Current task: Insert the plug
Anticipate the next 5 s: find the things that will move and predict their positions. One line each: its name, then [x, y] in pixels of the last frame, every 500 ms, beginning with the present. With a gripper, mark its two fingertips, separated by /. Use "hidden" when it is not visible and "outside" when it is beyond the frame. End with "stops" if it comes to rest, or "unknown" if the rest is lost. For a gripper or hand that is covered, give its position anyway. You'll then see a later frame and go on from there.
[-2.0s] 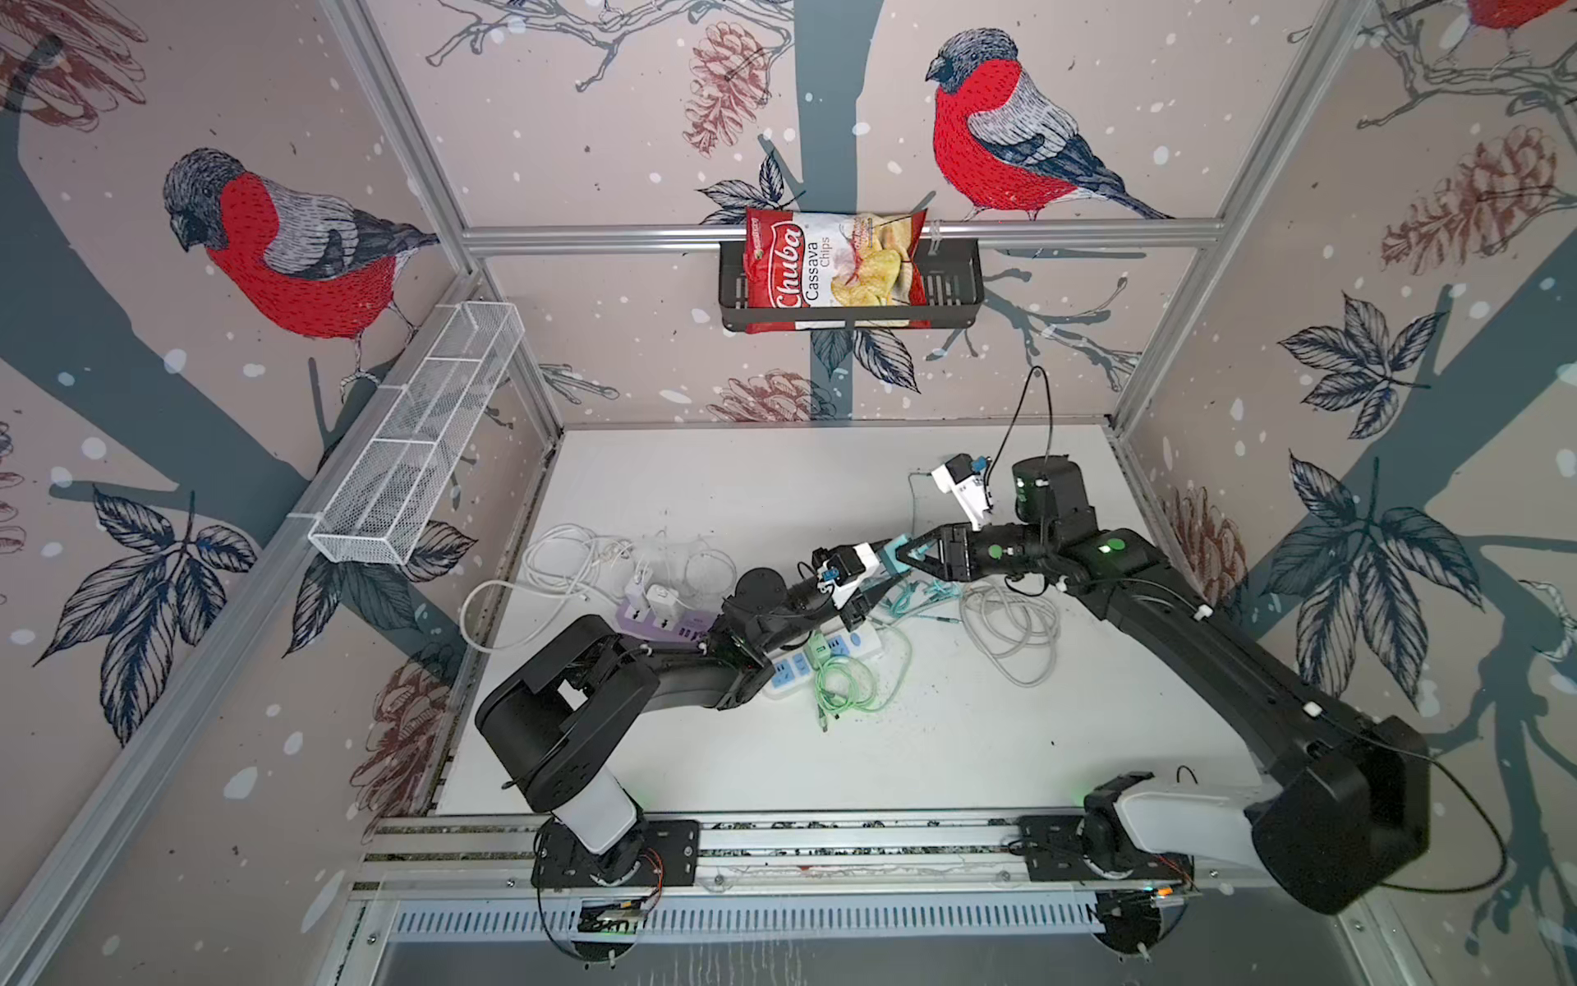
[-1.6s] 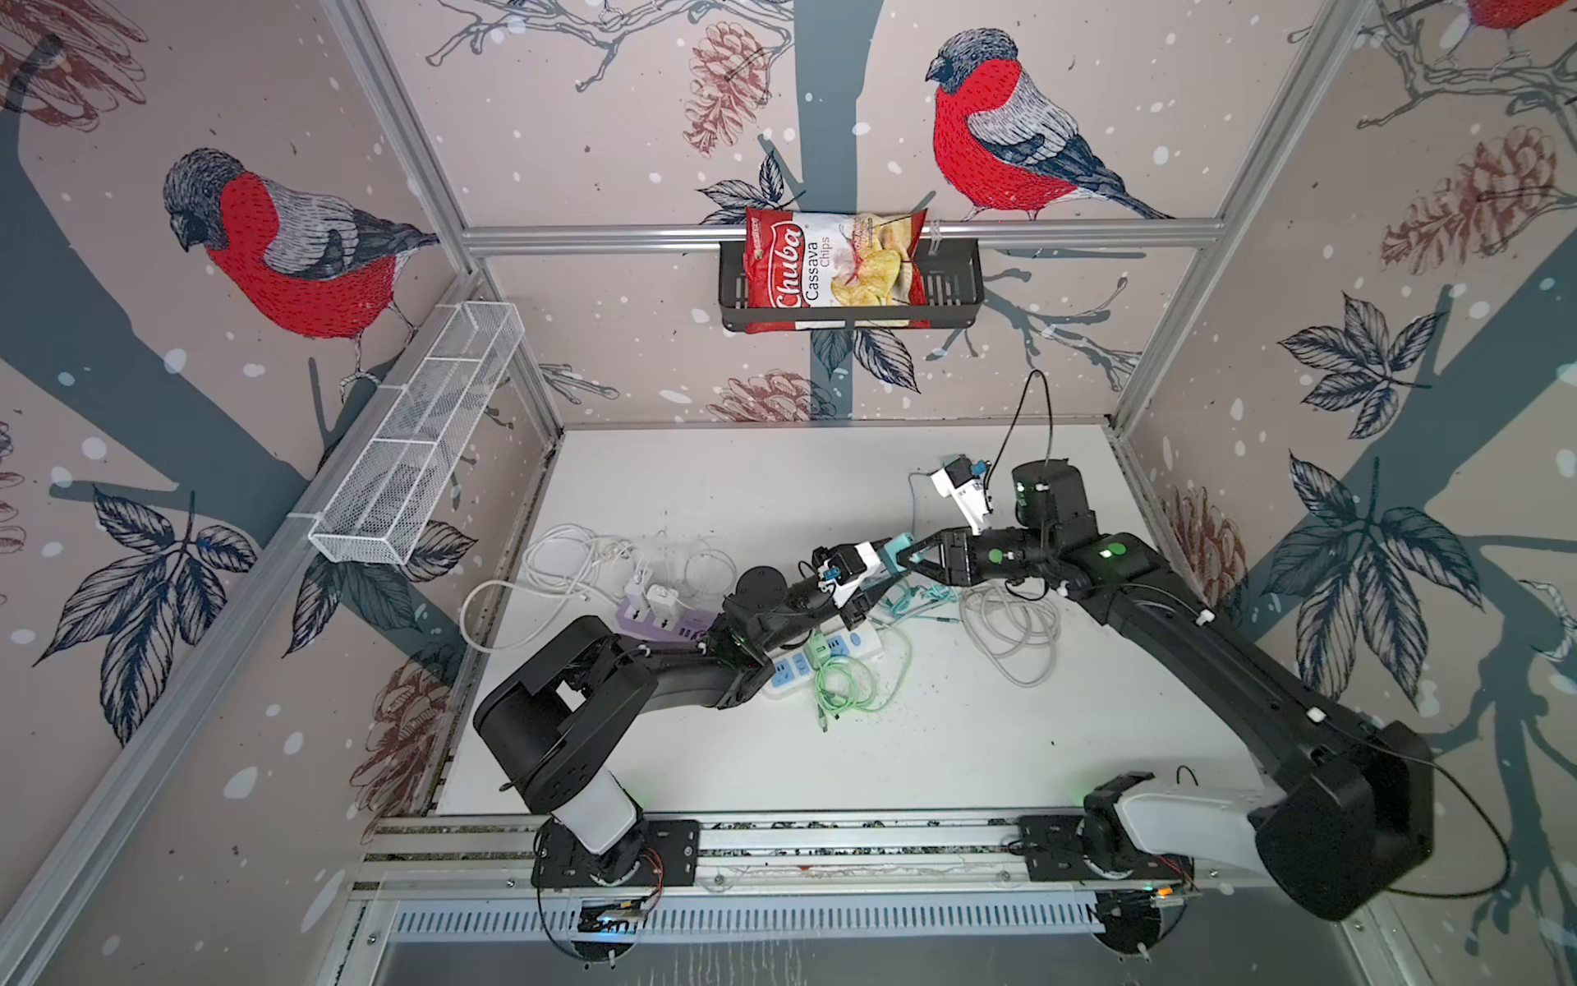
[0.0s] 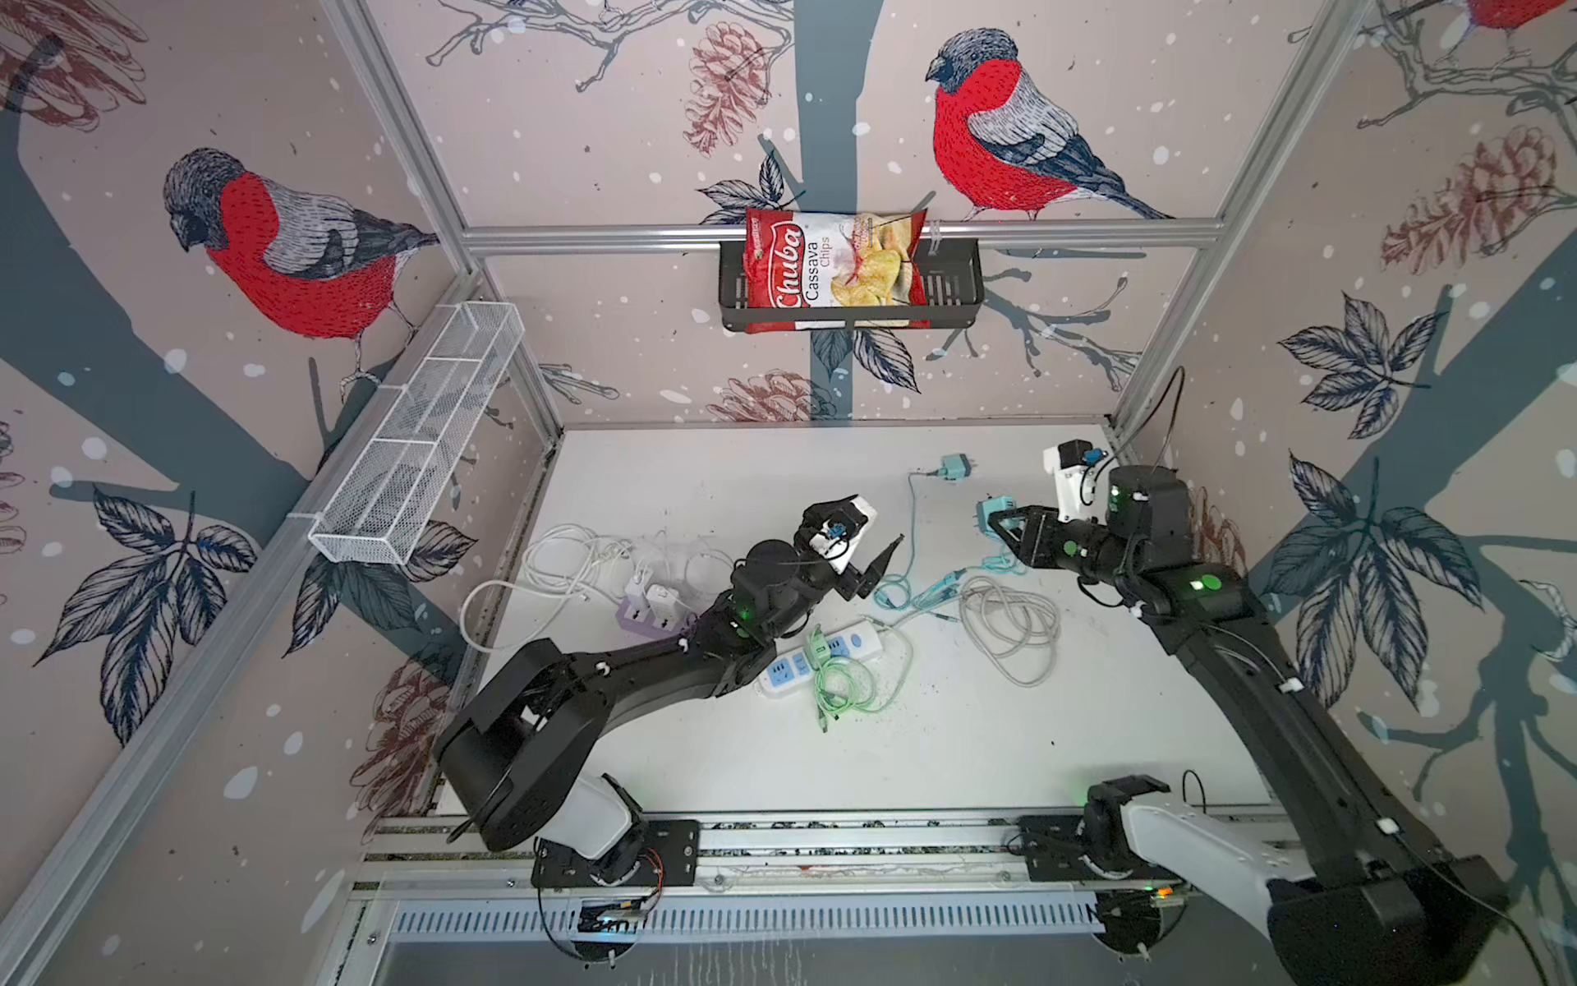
teal charger plug with cable: [995, 513] [978, 535] [946, 589] hidden hidden [961, 554] [1030, 472] [1045, 514] [994, 601] [983, 562] [991, 510]
white and blue power strip: [821, 656] [821, 656] [821, 656] [821, 656] [821, 656] [821, 656] [824, 662] [842, 684] [866, 701] [884, 685] [902, 661]
green charger with cable: [845, 680] [845, 680] [845, 680] [845, 680] [845, 680] [845, 680] [849, 686] [870, 706] [899, 717] [919, 698] [934, 673]
coiled grey-white power cord: [1008, 626] [1008, 626] [1008, 626] [1008, 626] [1008, 626] [1008, 626] [1008, 626] [1006, 624] [987, 600] [961, 547] [959, 505]
robot's left gripper: [857, 499]/[899, 538] [778, 540]/[820, 555] [726, 606]/[758, 609] [733, 618]/[762, 619] [733, 618]/[761, 618] [732, 640]/[756, 638] [752, 646]/[771, 645] [812, 661]/[828, 663] [850, 658]/[863, 661] [873, 629]/[885, 633] [895, 577]/[907, 581]
robot's right gripper: [991, 518]/[1004, 520] [974, 542]/[986, 542] [942, 593]/[954, 590] [1010, 576]/[1028, 577] [968, 580]/[985, 580] [923, 580]/[937, 578] [1050, 456]/[1069, 460] [1019, 511]/[1035, 514] [989, 631]/[1004, 636] [969, 560]/[981, 567] [981, 509]/[993, 516]

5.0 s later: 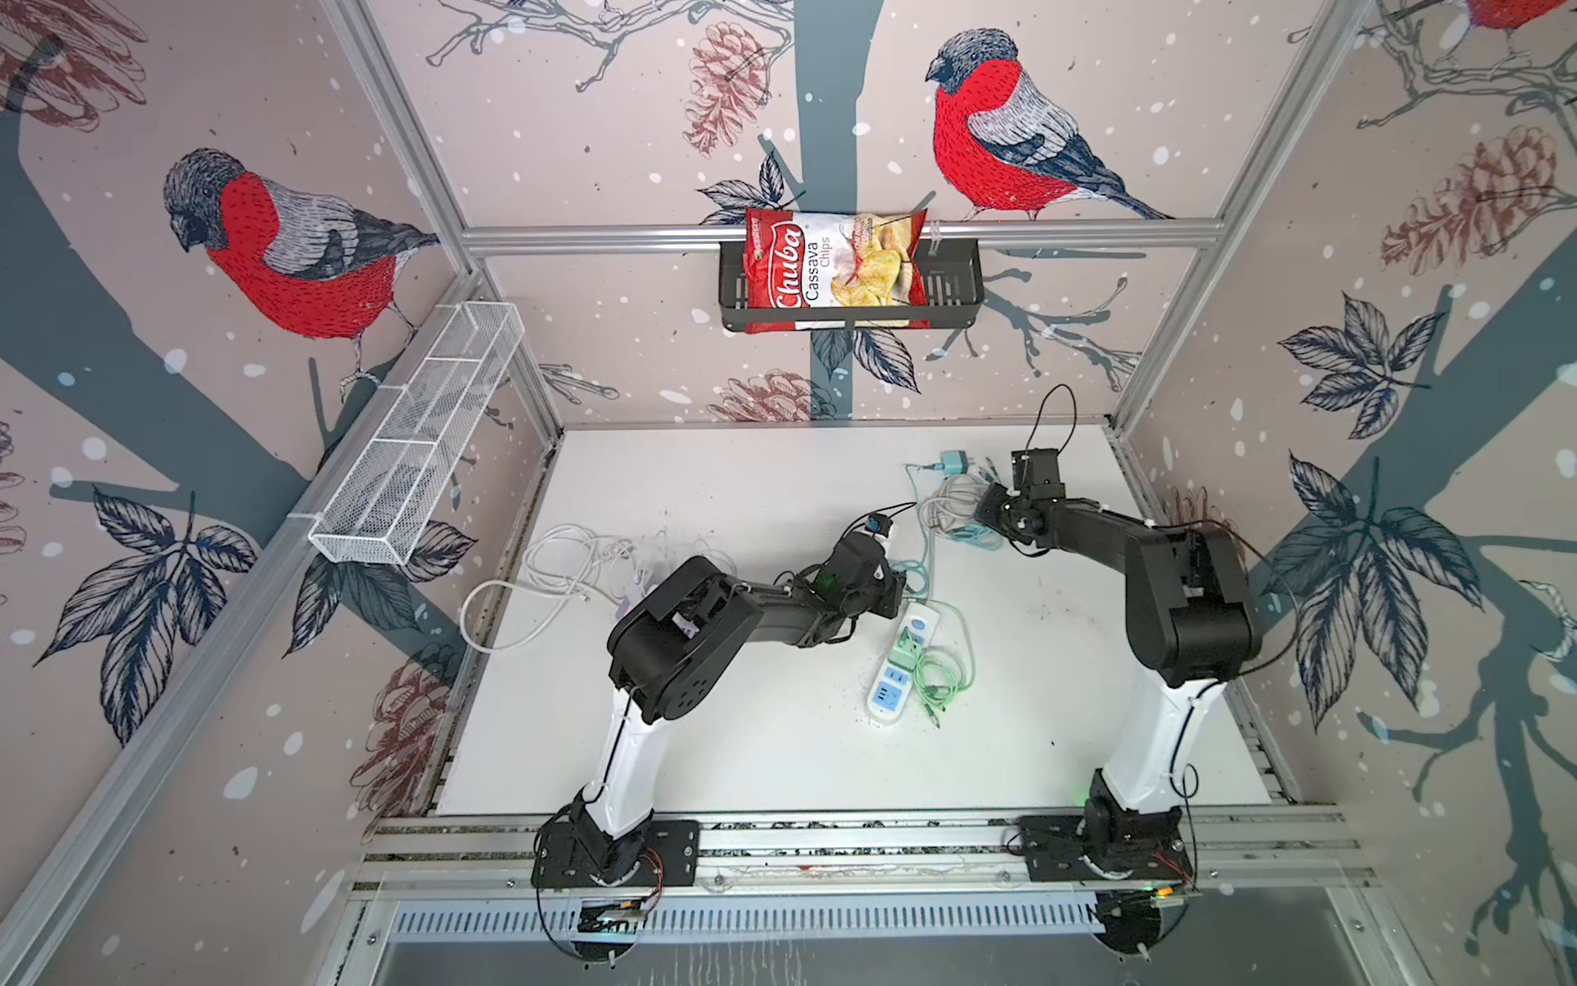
teal charger plug with cable: [991, 510] [981, 500] [1035, 525] hidden hidden hidden hidden hidden hidden hidden hidden
white and blue power strip: [902, 661] [902, 661] [929, 666] stops
robot's left gripper: [895, 577]/[907, 581] [860, 621]/[872, 625] [898, 663]/[908, 668] [897, 659]/[908, 665] [876, 643]/[888, 648] [863, 635]/[874, 639] [839, 627]/[852, 630] [826, 622]/[839, 624] stops
robot's right gripper: [981, 509]/[993, 516] [965, 499]/[978, 504] [1028, 524]/[1043, 530] [998, 608]/[1015, 612] [983, 669]/[1000, 674] [970, 686]/[987, 689] [949, 693]/[967, 695] [931, 693]/[948, 695] stops

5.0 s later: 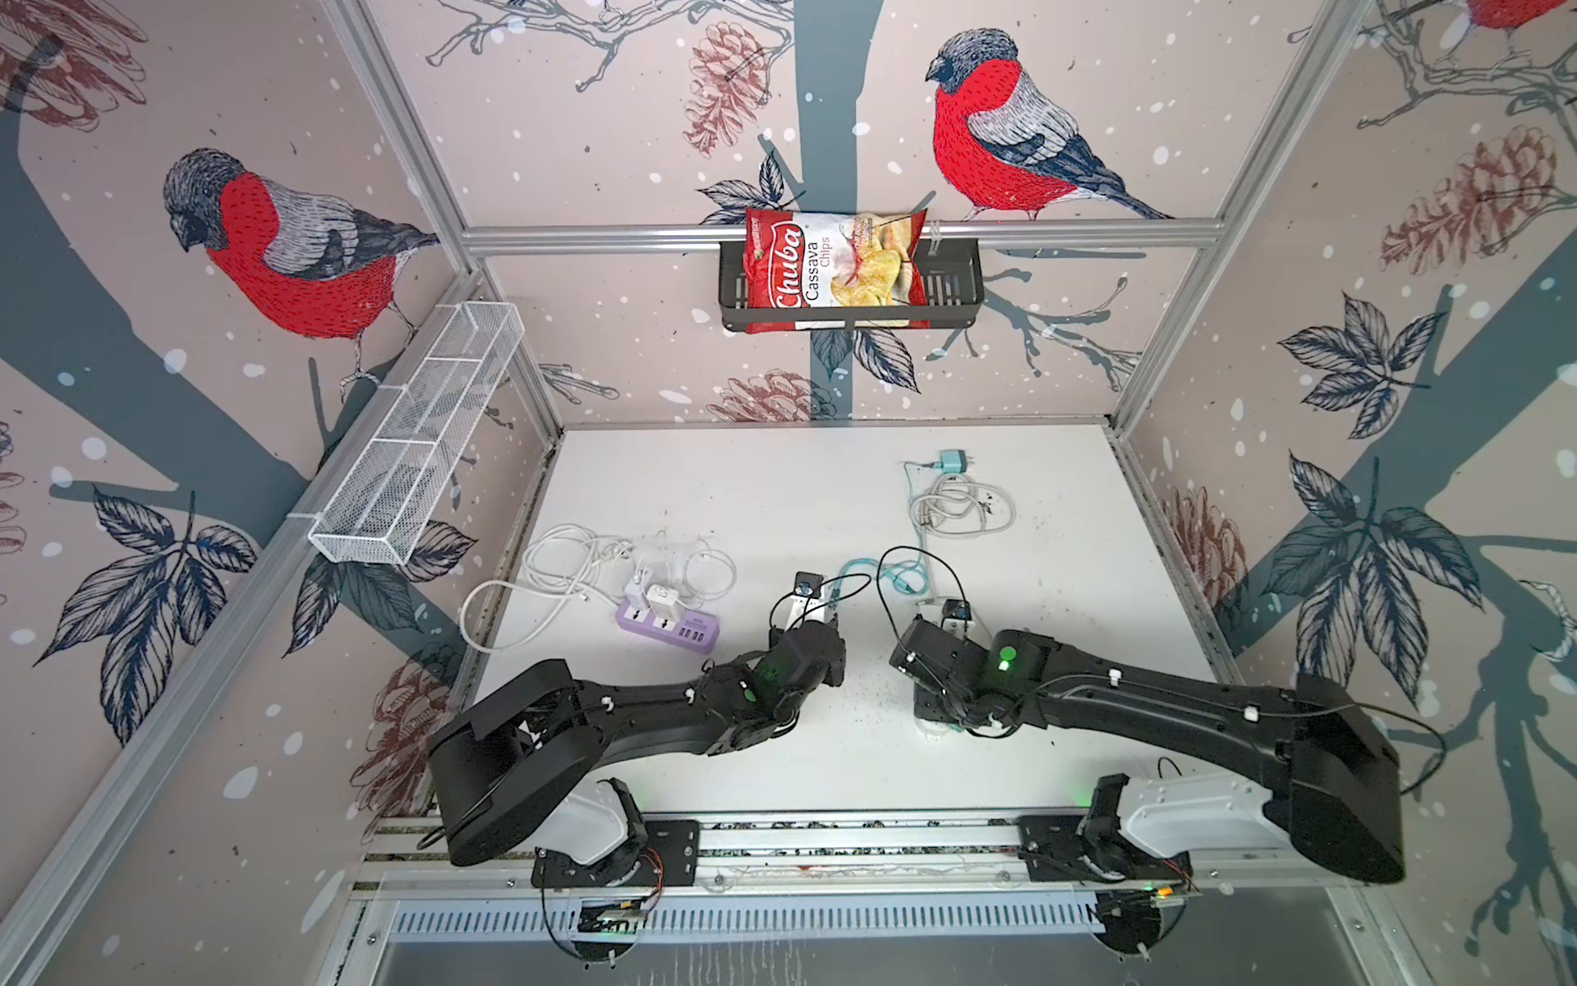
white and blue power strip: [936, 666] [934, 661] [941, 636] [950, 602] [954, 582] stops
robot's left gripper: [822, 620]/[836, 623] [819, 620]/[833, 623] [817, 605]/[831, 608] [815, 543]/[830, 545] [821, 500]/[837, 502] [874, 493]/[898, 501] [862, 500]/[888, 508] [833, 524]/[860, 531] [825, 526]/[853, 533] [816, 527]/[844, 533] [813, 529]/[841, 536]
robot's right gripper: [928, 695]/[946, 697] [924, 697]/[941, 699] [932, 679]/[949, 681] [966, 637]/[984, 640] [962, 607]/[978, 606] [955, 605]/[986, 606] [959, 525]/[994, 530] [949, 432]/[977, 442] [948, 426]/[971, 439] [947, 419]/[969, 433] [927, 422]/[945, 434]

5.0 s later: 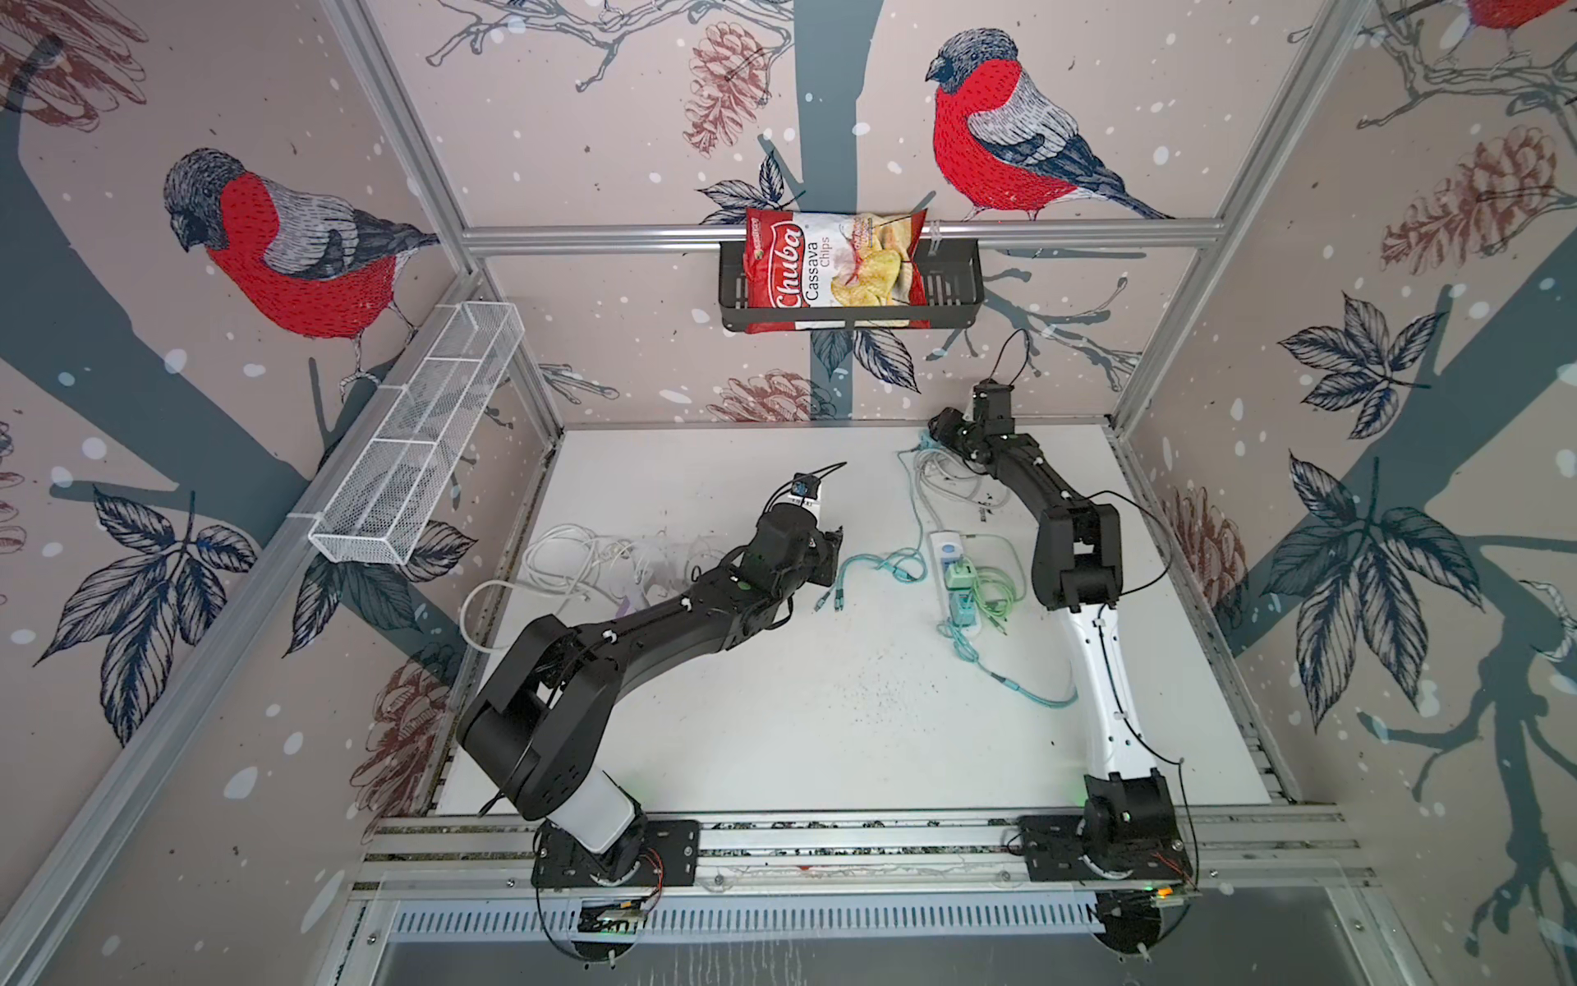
teal charger plug with cable: [936, 434] [901, 442] [891, 451] [885, 456] [885, 456] [885, 456] [885, 456] [888, 456] [880, 463] [840, 497] [838, 520]
coiled grey-white power cord: [959, 478] [948, 488] [941, 503] [936, 513] [933, 510] [930, 506] [929, 505] [929, 505] [929, 499] [930, 473] [936, 471]
robot's left gripper: [813, 529]/[841, 536] [813, 535]/[840, 540] [829, 505]/[857, 508] [849, 489]/[875, 491] [861, 488]/[871, 488] [864, 493]/[865, 493] [857, 493]/[878, 491] [862, 483]/[875, 480] [855, 495]/[857, 494] [822, 567]/[824, 566] [846, 626]/[869, 628]
robot's right gripper: [927, 422]/[945, 434] [891, 438]/[909, 443] [885, 465]/[902, 465] [905, 458]/[923, 460] [918, 492]/[937, 496] [908, 510]/[926, 513] [908, 511]/[926, 514] [910, 515]/[928, 518] [920, 507]/[938, 510] [935, 481]/[953, 486] [942, 461]/[965, 468]

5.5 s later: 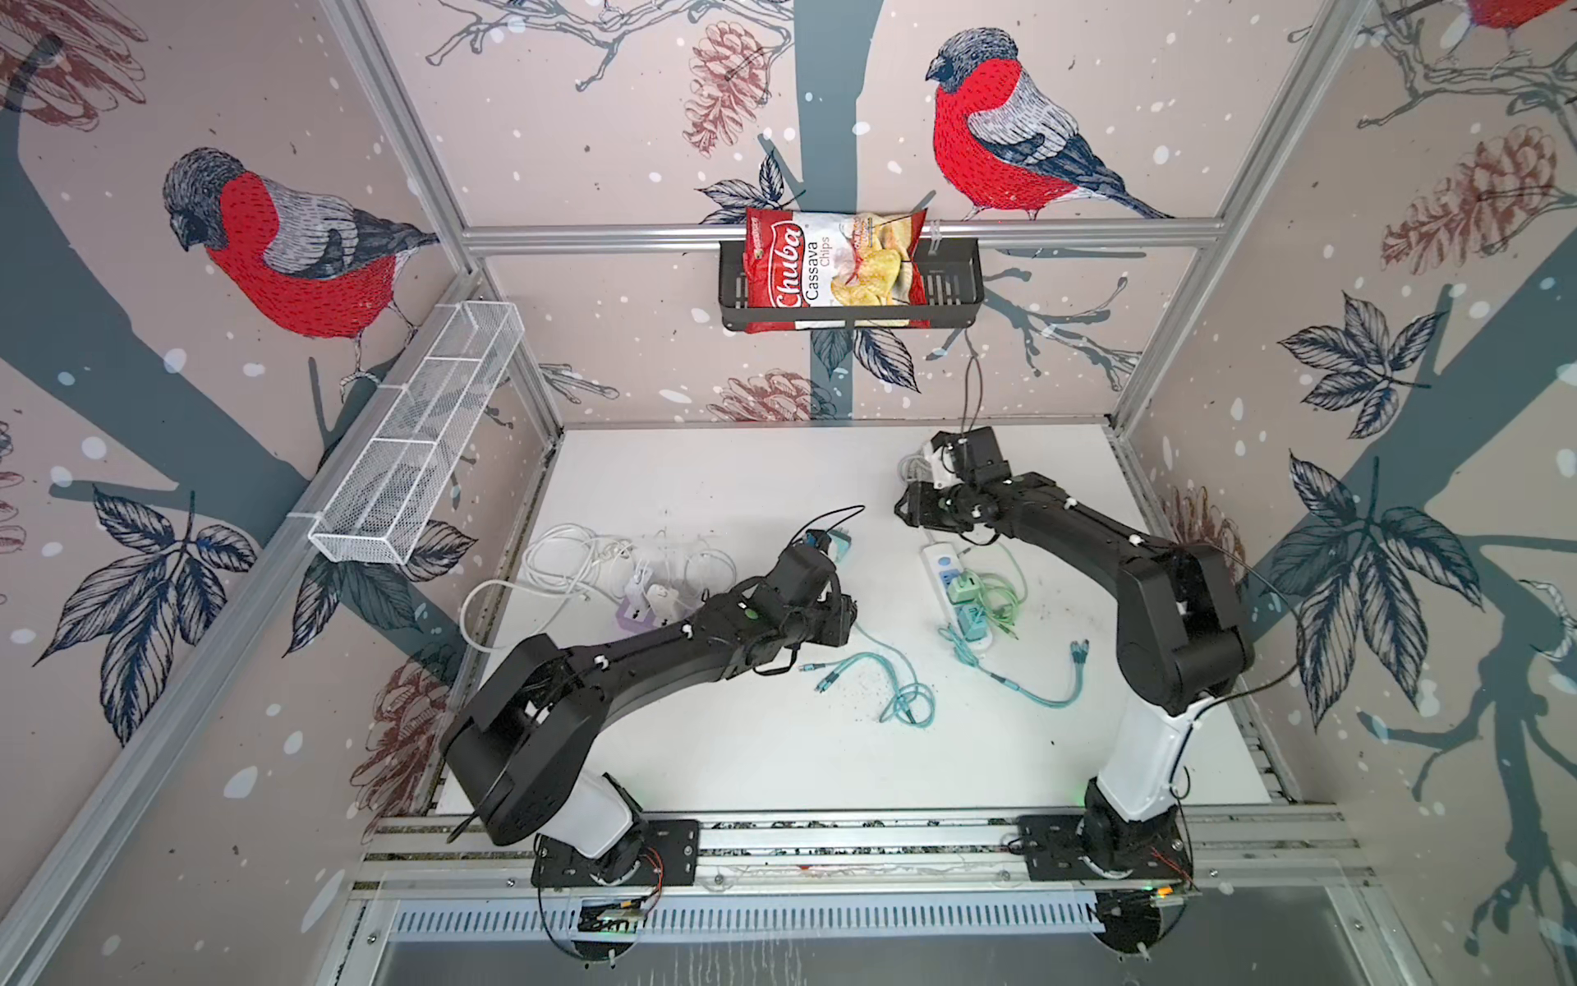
teal charger plug with cable: [835, 542] [829, 544] hidden hidden hidden [848, 616] [848, 622] [850, 626] [848, 630] [816, 659] [796, 683]
robot's left gripper: [826, 608]/[856, 613] [730, 574]/[763, 571] [714, 576]/[747, 573] [718, 574]/[750, 572] [715, 577]/[746, 576] [751, 591]/[781, 596] [769, 577]/[796, 589] [806, 585]/[827, 601] [845, 599]/[862, 616] [828, 633]/[845, 644] [791, 657]/[815, 664]
robot's right gripper: [895, 510]/[921, 514] [814, 527]/[846, 534] [808, 543]/[842, 548] [820, 551]/[837, 553] [850, 615]/[869, 604] [839, 621]/[855, 605] [857, 650]/[878, 627] [887, 624]/[914, 605] [929, 619]/[965, 616] [917, 626]/[952, 626] [893, 657]/[927, 656]

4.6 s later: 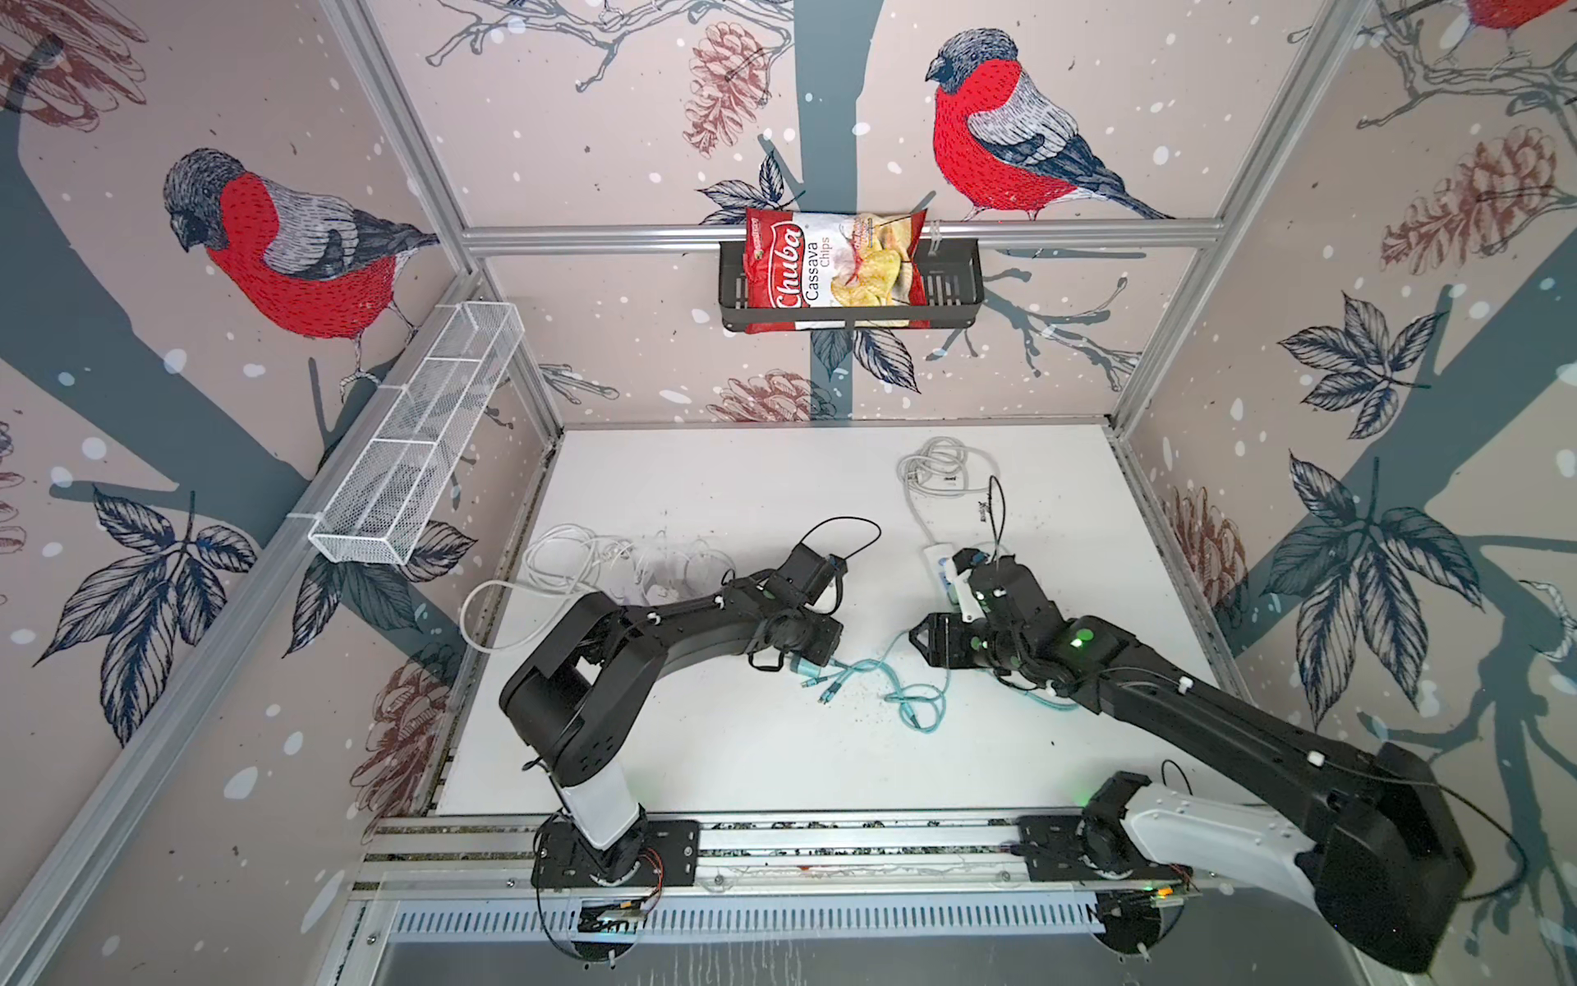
robot's left gripper: [820, 637]/[838, 646] [781, 665]/[805, 671] [765, 675]/[790, 680] [764, 680]/[789, 684] [784, 692]/[810, 700] [810, 693]/[836, 705] [801, 662]/[824, 680] [808, 656]/[846, 709] [790, 653]/[823, 702] [802, 667]/[824, 701] [809, 678]/[824, 700]
robot's right gripper: [911, 636]/[945, 635] [885, 661]/[919, 659] [860, 699]/[893, 696] [857, 639]/[887, 641] [852, 626]/[881, 624] [869, 623]/[897, 621] [875, 623]/[904, 622] stops

